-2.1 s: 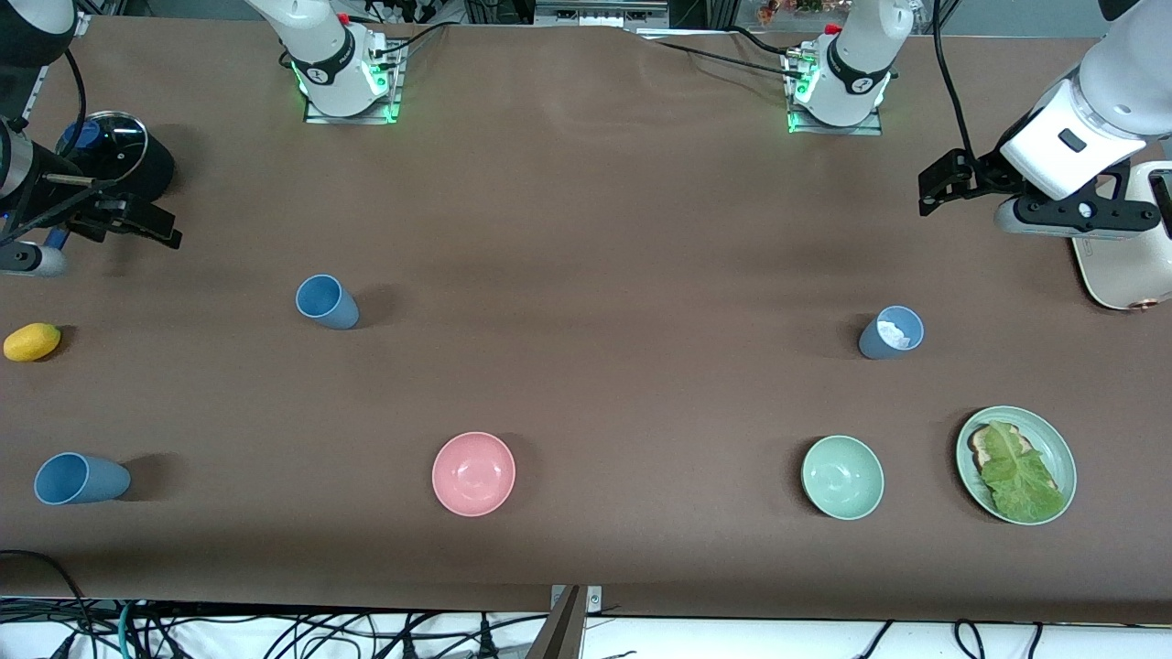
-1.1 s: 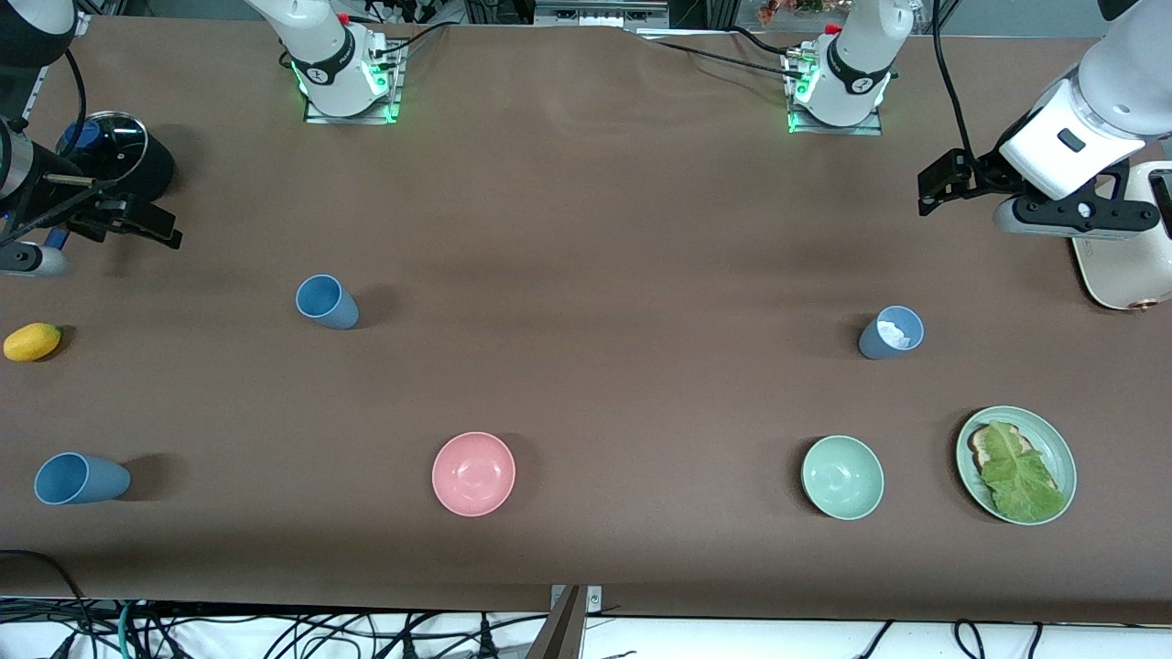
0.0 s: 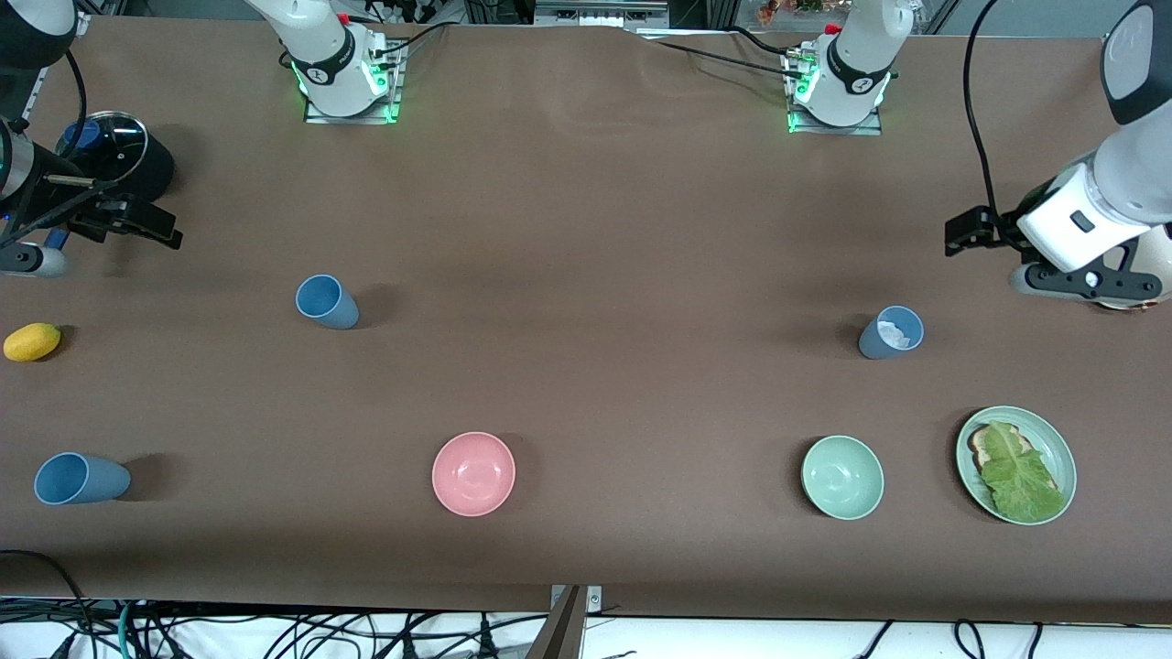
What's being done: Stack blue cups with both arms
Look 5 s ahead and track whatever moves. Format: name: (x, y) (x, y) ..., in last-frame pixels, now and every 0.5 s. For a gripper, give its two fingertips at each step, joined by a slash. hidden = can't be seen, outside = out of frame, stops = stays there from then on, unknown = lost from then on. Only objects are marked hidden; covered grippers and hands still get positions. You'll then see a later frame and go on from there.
empty blue cup: (326, 300) (326, 300) (326, 300) (326, 300) (326, 300) (326, 300) (327, 300) (328, 300) (324, 299) (355, 298) (462, 286)
blue cup with white inside: (890, 331) (890, 331) (890, 331) (890, 332) (888, 333) (825, 325) (746, 316) (668, 306) stops
robot's left gripper: (951, 249)/(1021, 257) (966, 275)/(1033, 284) (919, 304)/(976, 316) (908, 319)/(956, 331) (897, 334)/(911, 338) (865, 332)/(868, 333) (754, 306)/(757, 306) (677, 307)/(680, 306) (666, 310)/(698, 310) (701, 277)/(759, 274) (831, 245)/(896, 256)
robot's right gripper: (107, 236)/(176, 243) (108, 236)/(176, 243) (108, 237)/(177, 243) (144, 262)/(209, 265) (202, 297)/(258, 299) (241, 304)/(293, 303) (256, 299)/(306, 297) (277, 299)/(314, 297) (299, 298)/(302, 298) (330, 296)/(333, 296) (440, 279)/(443, 280)

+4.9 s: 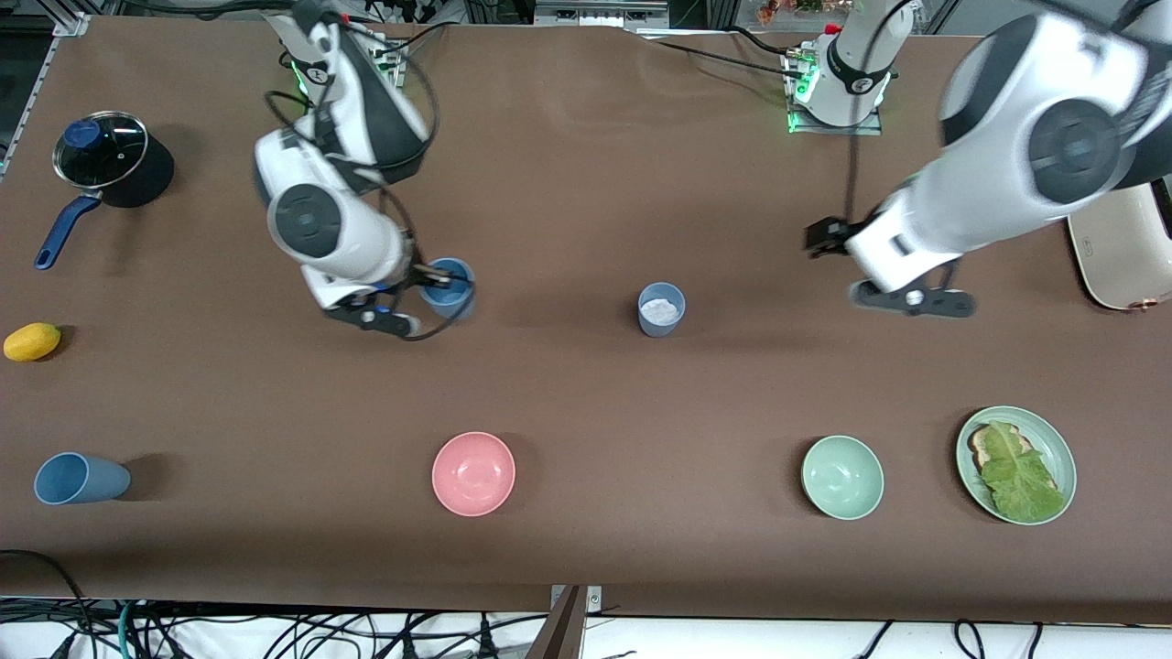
empty blue cup: (447, 287) (573, 278) (638, 277) (651, 284) (663, 292) stops
robot's left gripper: (813, 250)/(877, 259) (926, 216)/(996, 233) (958, 223)/(1029, 236) (962, 217)/(1034, 229) (963, 217)/(1034, 230) (962, 214)/(1033, 227) (961, 213)/(1033, 225) (954, 212)/(1025, 225) stops
robot's right gripper: (423, 281)/(427, 282) (556, 265)/(559, 266) (624, 264)/(627, 265) (647, 277)/(650, 279) (649, 275)/(651, 277) (645, 271)/(656, 279) (619, 266)/(658, 298) (525, 269)/(572, 300) (444, 289)/(495, 317) (352, 303)/(409, 320) (216, 281)/(279, 284)

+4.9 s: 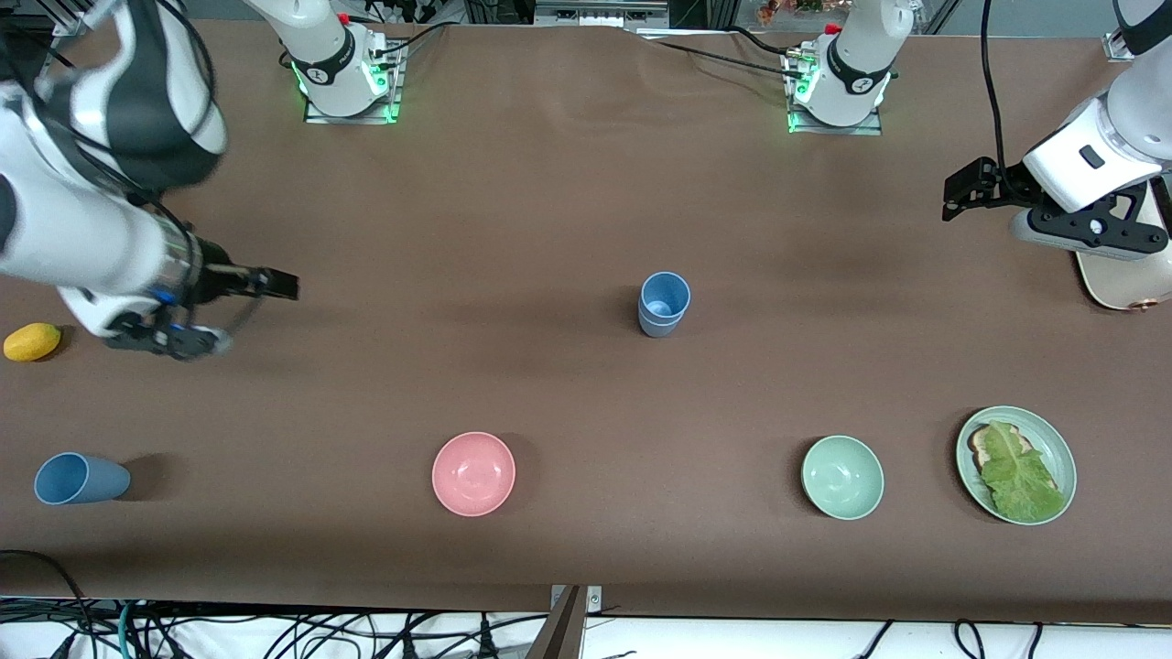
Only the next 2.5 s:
robot's right gripper: (227, 287)/(289, 291) (160, 222)/(229, 223) (110, 209)/(183, 211) (100, 208)/(173, 211) (83, 210)/(158, 214) (86, 214)/(161, 217)

